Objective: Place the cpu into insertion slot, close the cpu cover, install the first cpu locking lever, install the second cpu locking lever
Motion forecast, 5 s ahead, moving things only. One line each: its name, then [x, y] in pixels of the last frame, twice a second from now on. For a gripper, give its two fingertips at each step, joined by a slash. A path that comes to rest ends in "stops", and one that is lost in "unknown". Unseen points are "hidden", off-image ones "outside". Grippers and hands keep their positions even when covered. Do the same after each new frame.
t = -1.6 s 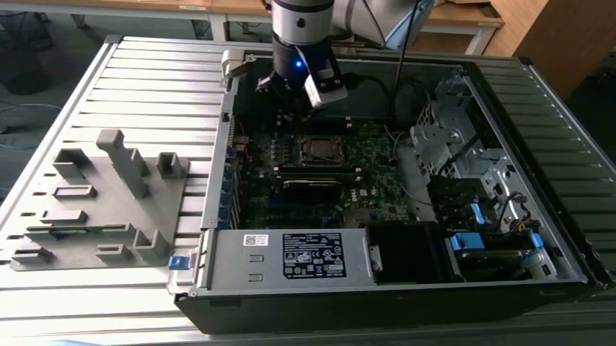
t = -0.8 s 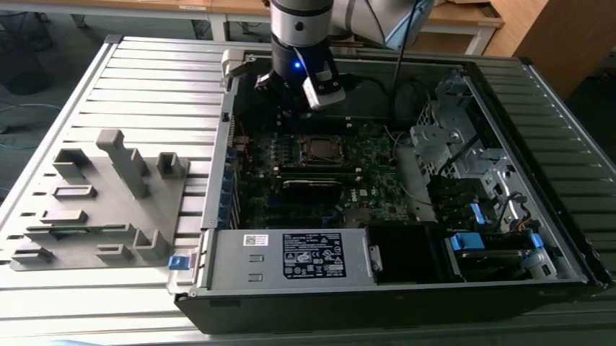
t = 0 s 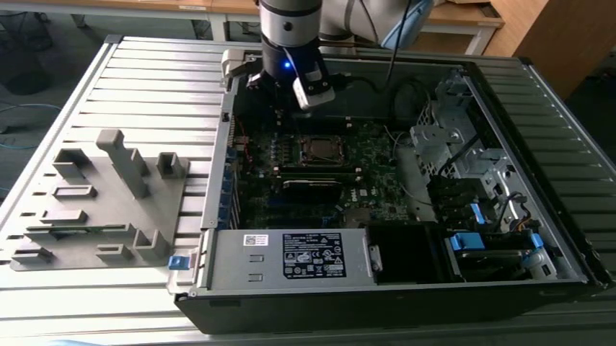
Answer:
metal cpu locking lever: [295, 120] [295, 120] [295, 120] [295, 120] [295, 120] [295, 120] [296, 120] [298, 119] [300, 119] [304, 120] [312, 124]
gripper: [292, 124]/[292, 124] [290, 120]/[290, 120] [290, 120]/[290, 120] [290, 118]/[289, 118] [290, 117]/[289, 117] [290, 115]/[289, 115] [290, 115]/[289, 115] [291, 115]/[291, 115] [293, 115]/[293, 115] [298, 115]/[297, 115] [303, 115]/[303, 115]

